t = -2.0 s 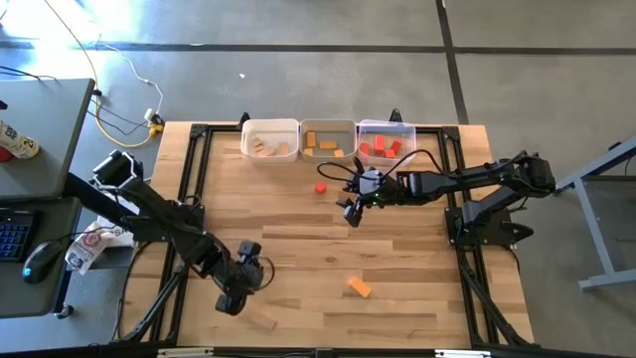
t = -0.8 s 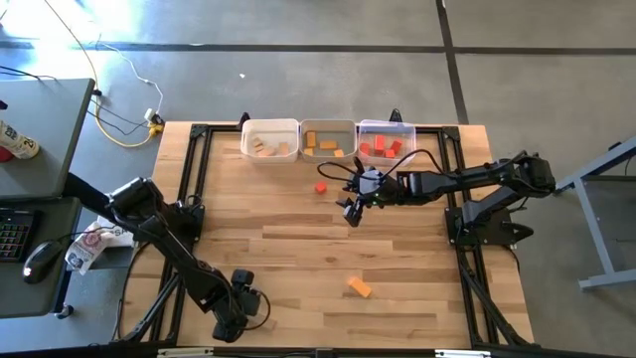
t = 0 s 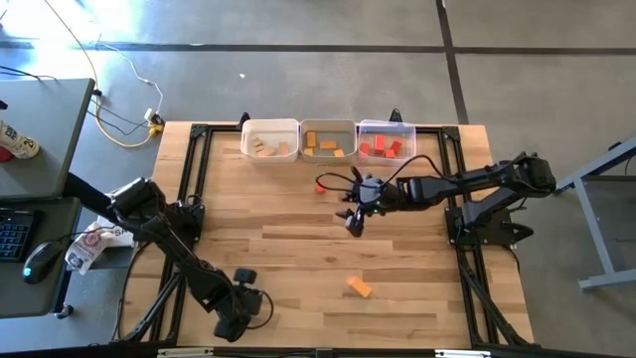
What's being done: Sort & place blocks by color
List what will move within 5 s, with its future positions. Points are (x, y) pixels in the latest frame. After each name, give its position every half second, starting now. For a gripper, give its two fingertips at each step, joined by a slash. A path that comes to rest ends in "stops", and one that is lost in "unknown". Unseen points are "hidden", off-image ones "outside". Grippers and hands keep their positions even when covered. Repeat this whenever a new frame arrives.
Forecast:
long natural wood block: (258, 317) (277, 282) (293, 247) (303, 215) (295, 179) (283, 142) (282, 142) (280, 141) (278, 140) hidden hidden
robot's left gripper: (252, 302)/(250, 309) (272, 277)/(269, 284) (291, 248)/(289, 254) (304, 219)/(303, 225) (301, 179)/(300, 184) (278, 146)/(279, 151) (258, 142)/(261, 147) (257, 137)/(263, 146) (262, 140)/(268, 151) (272, 156)/(277, 168) (274, 160)/(279, 172)
robot's right gripper: (337, 213)/(342, 201) (339, 233)/(341, 219) (342, 238)/(341, 223) (343, 234)/(343, 219) (343, 231)/(344, 216) (342, 221)/(344, 206) (339, 206)/(343, 192) (332, 194)/(336, 180) (334, 227)/(337, 214) (339, 244)/(342, 230) (350, 267)/(355, 254)

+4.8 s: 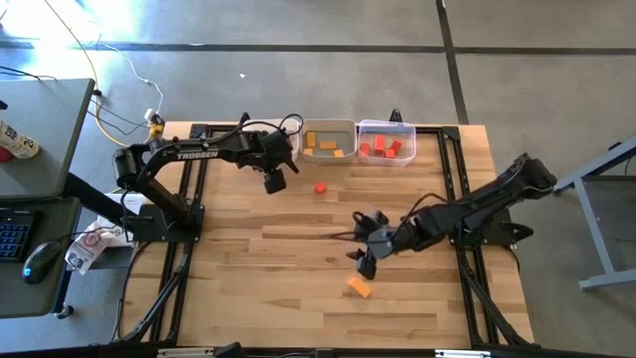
orange rectangular block: (360, 286) hidden hidden hidden hidden hidden (336, 195) (337, 154) (338, 137) stops
robot's left gripper: (274, 160)/(278, 172) (274, 160)/(279, 172) (275, 160)/(280, 172) (275, 160)/(280, 172) (275, 160)/(280, 172) (276, 163)/(281, 175) (277, 164)/(281, 176) (277, 163)/(282, 176) (289, 164)/(294, 175) (298, 175)/(301, 188) (289, 186)/(292, 199)
robot's right gripper: (347, 253)/(352, 239) (355, 280)/(360, 267) (358, 289)/(364, 276) (358, 294)/(364, 282) (360, 285)/(363, 280) (348, 256)/(352, 251) (336, 209)/(340, 204) (332, 165)/(336, 160) (336, 139)/(341, 135) (336, 143)/(341, 140) (335, 145)/(344, 139)

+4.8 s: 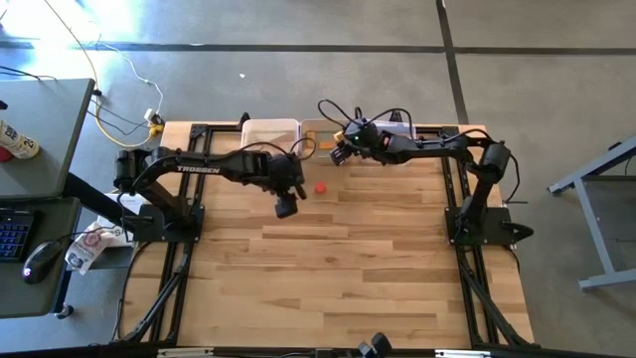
robot's left gripper: (293, 185)/(296, 198) (283, 183)/(286, 197) (276, 171)/(280, 185) (273, 167)/(278, 181) (273, 167)/(278, 181) (273, 167)/(279, 181) (271, 174)/(276, 188) (281, 193)/(284, 206) (282, 204)/(284, 215) (270, 202)/(271, 214) (264, 198)/(263, 211)
robot's right gripper: (337, 144)/(343, 139) (329, 150)/(339, 143) (319, 172)/(327, 162) (317, 182)/(327, 174) (315, 187)/(326, 179) (315, 192)/(325, 183) (318, 191)/(322, 187) (329, 178)/(333, 174) (357, 151)/(361, 147) (371, 136)/(376, 133) (382, 140)/(390, 137)

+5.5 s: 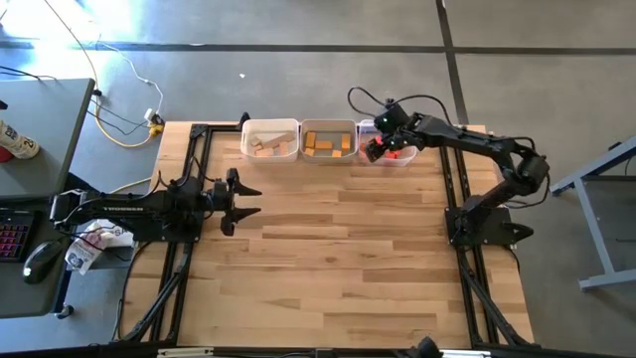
robot's right gripper: (371, 148)/(384, 141) (363, 163)/(372, 151) (371, 190)/(376, 177) (380, 194)/(385, 181) (387, 184)/(394, 171) (393, 183)/(399, 170) (401, 169)/(409, 159) stops

